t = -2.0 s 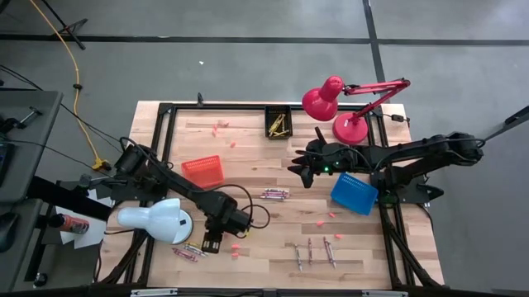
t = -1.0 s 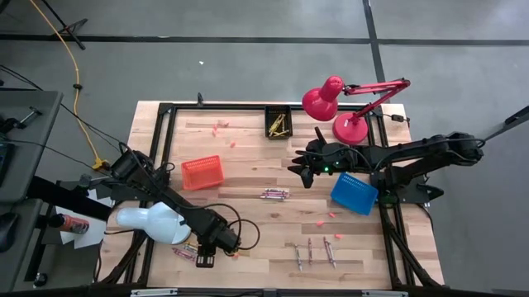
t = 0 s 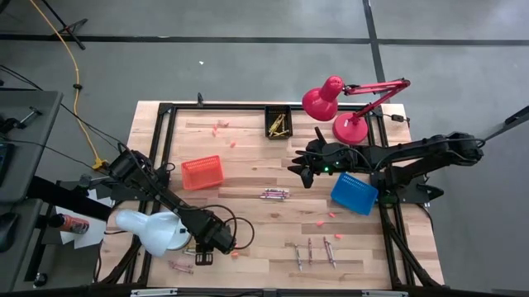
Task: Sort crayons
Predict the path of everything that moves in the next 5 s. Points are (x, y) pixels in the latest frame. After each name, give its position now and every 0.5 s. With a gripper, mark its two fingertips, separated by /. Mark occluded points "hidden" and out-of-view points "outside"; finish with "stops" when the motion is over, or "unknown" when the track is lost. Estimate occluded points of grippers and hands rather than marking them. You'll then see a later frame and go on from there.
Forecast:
yellow crayon: hidden (193, 245) (223, 219) (253, 193) (269, 172) (271, 149) (277, 126) stops
robot's left gripper: (204, 241)/(203, 247) (204, 243)/(204, 243) (219, 235)/(219, 235) (261, 186)/(261, 186) (266, 164)/(266, 164) (265, 130)/(265, 130) (275, 109)/(276, 109) (272, 109)/(277, 113) (260, 152)/(263, 160) (256, 164)/(256, 173) (255, 166)/(255, 174)
robot's right gripper: (288, 168)/(292, 162) (288, 168)/(292, 162) (288, 168)/(292, 162) (286, 171)/(289, 164) (285, 185)/(283, 177) (284, 179)/(283, 171) (286, 160)/(286, 153) stops

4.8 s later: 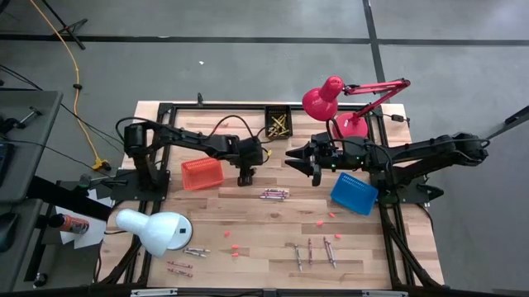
robot's left gripper: (254, 165)/(254, 173) (255, 168)/(255, 172) (256, 168)/(256, 168) (273, 151)/(273, 151) (270, 153)/(270, 153) (275, 127)/(275, 127) (280, 119)/(280, 119) (274, 117)/(278, 121) (277, 138)/(276, 145) (263, 147)/(264, 153) (261, 146)/(262, 152)
robot's right gripper: (285, 161)/(286, 154) (285, 162)/(286, 155) (285, 163)/(286, 155) (285, 164)/(286, 155) (285, 163)/(285, 154) (287, 140)/(291, 132) (287, 136)/(292, 128) (287, 136)/(292, 128) (285, 143)/(289, 134) (284, 155)/(285, 145) (284, 158)/(285, 149)

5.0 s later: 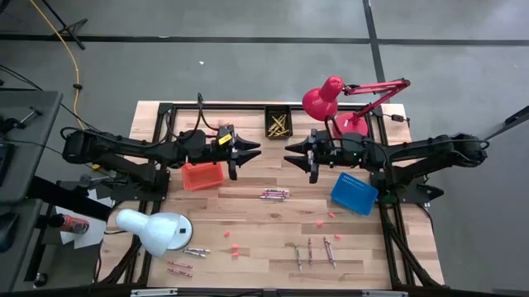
pink crayon: (310, 251) (310, 251) (310, 251) (310, 251) hidden hidden hidden (292, 165) (281, 160) (285, 166) (326, 187)
pink crayon: (327, 250) (327, 250) (327, 250) (327, 250) (329, 248) (332, 246) (338, 241) stops
gray crayon: (331, 255) (331, 255) (331, 255) (331, 255) (334, 254) (339, 252) (348, 249) stops
robot's left gripper: (261, 146)/(262, 152) (261, 145)/(261, 151) (258, 131)/(259, 136) (258, 131)/(259, 136) (258, 132)/(259, 137) (254, 122)/(255, 127) (250, 118)/(251, 123) (256, 139)/(256, 144) (259, 148)/(259, 154) (259, 148)/(259, 153) (258, 138)/(259, 143)
robot's right gripper: (284, 158)/(285, 149) (310, 232)/(314, 229) (311, 250)/(319, 245) (305, 250)/(314, 248) (309, 247)/(316, 246) (317, 239)/(317, 239) (319, 189)/(319, 189) (303, 171)/(303, 171) (278, 158)/(278, 158) (277, 160)/(277, 160) (332, 187)/(332, 187)

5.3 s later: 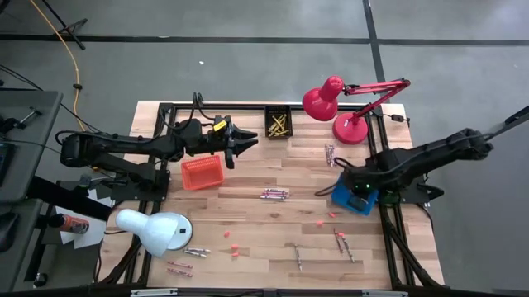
pink crayon: (331, 155) (331, 155) (331, 155) (331, 155) (331, 155) (331, 155) (331, 155) (330, 155) hidden hidden (296, 151)
pink crayon: (327, 154) (327, 154) (327, 154) hidden hidden (327, 154) (325, 155) (320, 155) (315, 155) hidden hidden
robot's right gripper: (355, 194)/(355, 194) (356, 197)/(358, 193) (335, 197)/(338, 190) (336, 155)/(344, 153) (331, 152)/(338, 149) (334, 153)/(342, 150) (334, 154)/(341, 152) (334, 158)/(342, 157) (339, 159)/(340, 159) (343, 156)/(343, 156) (308, 156)/(308, 156)

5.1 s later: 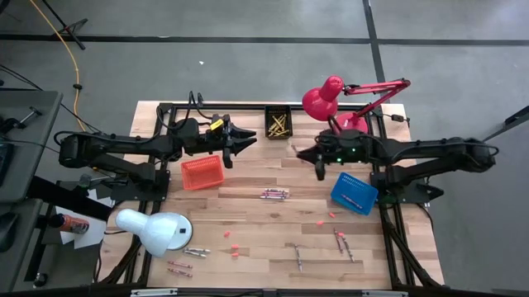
pink crayon: (296, 151) (287, 148) hidden hidden hidden hidden hidden hidden (353, 185) stops
robot's left gripper: (257, 134)/(257, 139) (257, 135)/(257, 140) (257, 136)/(257, 141) (256, 134)/(257, 139) (256, 134)/(257, 140) (256, 135)/(257, 140) (256, 135)/(257, 140) (257, 137)/(257, 143) (257, 142)/(258, 148) (269, 163)/(270, 169) (272, 199)/(272, 201)
robot's right gripper: (297, 154)/(298, 154) (286, 148)/(286, 148) (291, 175)/(291, 175) (339, 207)/(339, 207) (352, 195)/(353, 195) (355, 194)/(357, 192) (331, 194)/(334, 188) (288, 166)/(289, 159) (281, 157)/(282, 150) (292, 143)/(293, 136) (301, 142)/(303, 135)

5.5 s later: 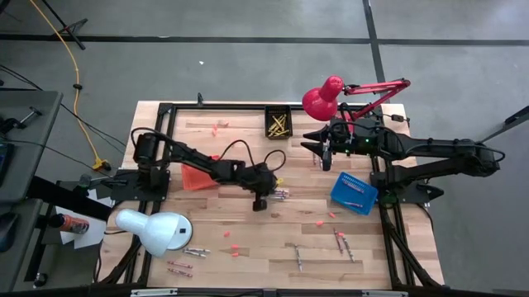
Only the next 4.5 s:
gray crayon: (276, 190) (276, 190) (277, 187) (279, 178) (283, 169) (287, 163) (290, 157) (293, 153) stops
gray crayon: (272, 198) (272, 198) (272, 198) (272, 198) (272, 198) (272, 198) (272, 198) (269, 212) (268, 221) (267, 225)
robot's left gripper: (275, 194)/(275, 194) (276, 192)/(276, 192) (276, 190)/(276, 190) (276, 188)/(276, 188) (277, 187)/(277, 191) (277, 185)/(277, 191) (278, 187)/(279, 193) (277, 187)/(277, 193) (275, 187)/(275, 188) (276, 178)/(276, 178)

